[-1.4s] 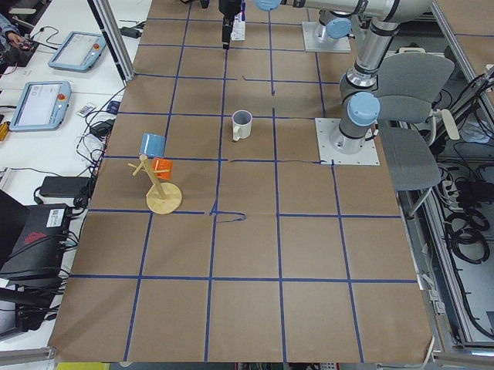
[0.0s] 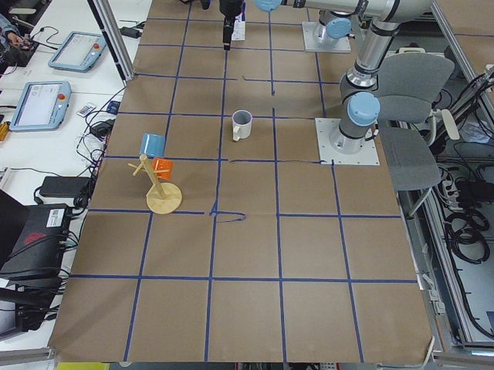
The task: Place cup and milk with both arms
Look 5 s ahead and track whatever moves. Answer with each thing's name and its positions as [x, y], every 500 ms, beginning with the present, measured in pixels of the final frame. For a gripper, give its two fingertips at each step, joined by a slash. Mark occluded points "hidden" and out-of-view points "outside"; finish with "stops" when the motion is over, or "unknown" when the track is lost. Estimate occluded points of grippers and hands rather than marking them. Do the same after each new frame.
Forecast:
white mug: [242, 125] [242, 125] [242, 125] [242, 125] [242, 125] [242, 125] [242, 125] [242, 125] [247, 107] [254, 87] [258, 77]
left gripper: [227, 51]/[227, 46] [227, 52]/[227, 47] [226, 52]/[226, 48] [228, 62]/[228, 57] [231, 76]/[231, 71] [235, 95]/[235, 89] [242, 121]/[242, 114] [242, 118]/[242, 115] [247, 100]/[247, 97] [254, 79]/[254, 76] [258, 69]/[258, 66]

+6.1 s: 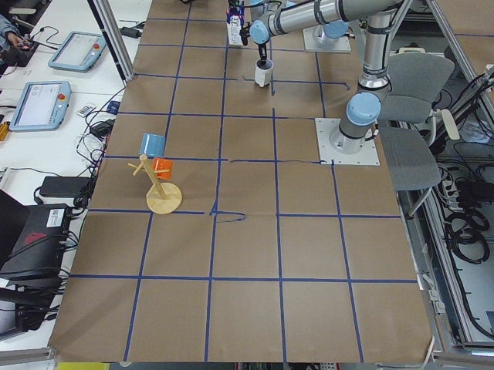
blue and white milk carton: [235, 26] [240, 29] [245, 33] [248, 39] [251, 45] [253, 48] [254, 50] stops
left gripper: [264, 66]/[263, 62] [262, 65]/[261, 61] [259, 63]/[259, 58] [254, 59]/[254, 54] [249, 55]/[249, 50] [242, 54]/[242, 49] [234, 53]/[234, 48] [226, 53]/[226, 48] [226, 54]/[226, 49] stops
right gripper: [235, 10]/[235, 7] [239, 13]/[239, 10] [243, 17]/[243, 14] [247, 22]/[247, 19] [251, 27]/[251, 24] [252, 30]/[252, 27] [252, 33]/[252, 29] [252, 35]/[252, 31] outside outside outside

